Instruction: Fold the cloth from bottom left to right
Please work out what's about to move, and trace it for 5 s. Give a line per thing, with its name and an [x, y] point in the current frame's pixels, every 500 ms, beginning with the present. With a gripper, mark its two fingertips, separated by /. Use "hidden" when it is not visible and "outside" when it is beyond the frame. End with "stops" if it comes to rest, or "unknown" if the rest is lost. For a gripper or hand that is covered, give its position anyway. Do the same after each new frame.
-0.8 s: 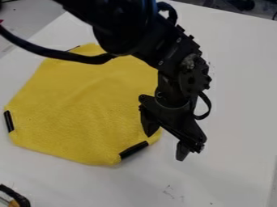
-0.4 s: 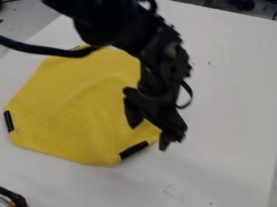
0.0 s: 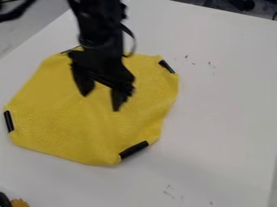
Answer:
yellow cloth: [94, 104] [94, 104] [94, 104] [94, 104] [94, 103] [92, 105] [105, 104] [114, 101] [120, 99] [123, 99] [124, 99]
black robot gripper: [84, 96]/[116, 111] [32, 97]/[54, 112] [0, 104]/[15, 119] [0, 117]/[18, 128] [6, 123]/[13, 127] [9, 119]/[13, 122] [55, 105]/[60, 108] [85, 97]/[91, 99] [95, 96]/[104, 97] [102, 88]/[127, 95] [117, 87]/[144, 95]

